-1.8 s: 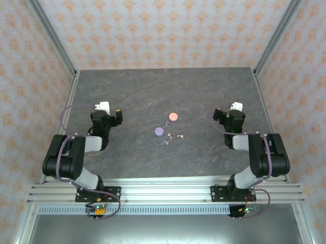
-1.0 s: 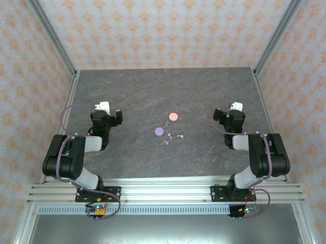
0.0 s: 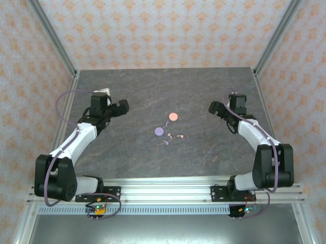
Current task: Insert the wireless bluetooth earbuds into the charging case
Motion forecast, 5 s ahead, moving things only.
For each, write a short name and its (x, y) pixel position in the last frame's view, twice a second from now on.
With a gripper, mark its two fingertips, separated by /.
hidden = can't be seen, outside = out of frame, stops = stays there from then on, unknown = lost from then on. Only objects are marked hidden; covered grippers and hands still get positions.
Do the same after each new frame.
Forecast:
robot's left gripper: (108, 108)/(125, 104) (152, 113)/(155, 113) (170, 118)/(171, 118) (174, 122)/(175, 122) (171, 120)/(173, 120) (170, 116)/(172, 116) (168, 114)/(173, 114) (165, 116)/(173, 114) (168, 114)/(174, 113) (169, 114)/(175, 112) (162, 113)/(169, 110)
robot's right gripper: (213, 107)/(228, 114) (194, 110)/(201, 112) (185, 109)/(187, 110) (184, 109)/(186, 110) (184, 111)/(185, 111) (184, 111)/(185, 112) (182, 109)/(185, 110) (178, 109)/(182, 110) (177, 110)/(181, 111) (180, 112)/(184, 113) (180, 113)/(185, 115)

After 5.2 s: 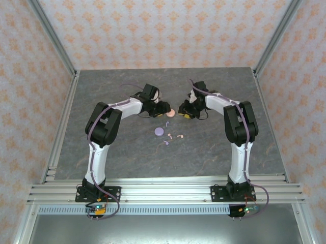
robot's right gripper: (179, 114)/(183, 116) (176, 111)/(179, 113) stops

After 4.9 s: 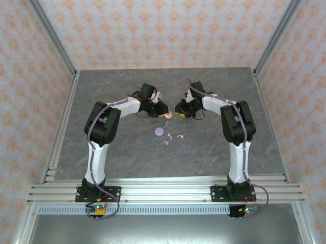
pink round charging case: (168, 115) (172, 105) (174, 98) (173, 97) (173, 98) (174, 98) (175, 99) (175, 98) (174, 96) (175, 95) (177, 94)
robot's left gripper: (166, 114)/(168, 113) (170, 107)/(172, 106) (173, 95)/(174, 95) (171, 96)/(173, 96) (173, 97)/(175, 97) (174, 97)/(175, 97) (175, 97)/(176, 97) (174, 96)/(177, 96) (174, 95)/(175, 94) (175, 94)/(176, 93) (177, 92)/(178, 92)
robot's right gripper: (175, 113)/(178, 114) (179, 105)/(182, 108) (178, 98)/(182, 100) (179, 98)/(182, 99) (177, 96)/(180, 97) stops

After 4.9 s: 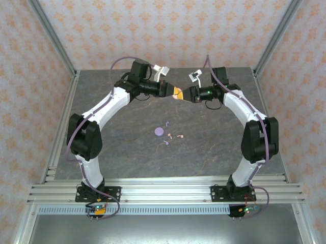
robot's right gripper: (178, 97)/(179, 98) (178, 97)/(179, 98) (179, 95)/(180, 95) (179, 94)/(180, 95) (179, 93)/(181, 93) (180, 94)/(180, 94) (180, 92)/(181, 92) stops

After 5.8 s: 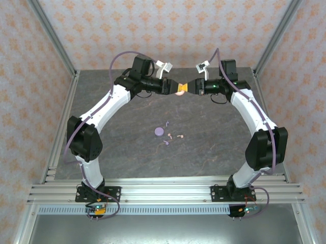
pink round charging case: (179, 90) (180, 90) (181, 91) (181, 91) (181, 90) (180, 88) (178, 95) (176, 105) (178, 103) (178, 103) (179, 100)
robot's left gripper: (178, 89)/(181, 89) (179, 90)/(180, 90) (180, 91)/(181, 91) (180, 91)/(181, 91) (179, 90)/(182, 89) (179, 88)/(181, 88) (176, 93)/(178, 93) (174, 105)/(176, 105) (177, 103)/(179, 104) (178, 101)/(179, 102) (178, 99)/(179, 100)
robot's right gripper: (183, 88)/(184, 88) (183, 88)/(184, 89) (183, 91)/(185, 91) (183, 91)/(184, 91) (183, 89)/(184, 89) (183, 87)/(185, 88) (186, 92)/(191, 93) (189, 103)/(194, 104) (185, 101)/(189, 101) (184, 102)/(187, 102) (180, 104)/(183, 103)

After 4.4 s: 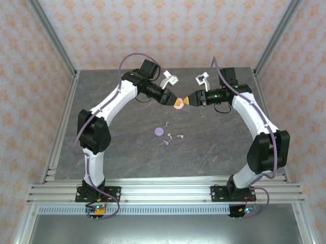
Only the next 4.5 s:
pink round charging case: (178, 104) (179, 100) (179, 100) (180, 96) (183, 92) (184, 91) stops
robot's left gripper: (178, 103)/(179, 103) (178, 99)/(179, 100) (178, 99)/(179, 100) (178, 96)/(181, 99) (176, 94)/(181, 96) (178, 89)/(182, 90) (180, 90)/(183, 90) (181, 91)/(184, 92) stops
robot's right gripper: (184, 102)/(188, 101) (181, 104)/(183, 102) (180, 104)/(181, 104) (182, 101)/(182, 101) (185, 96)/(186, 96) stops

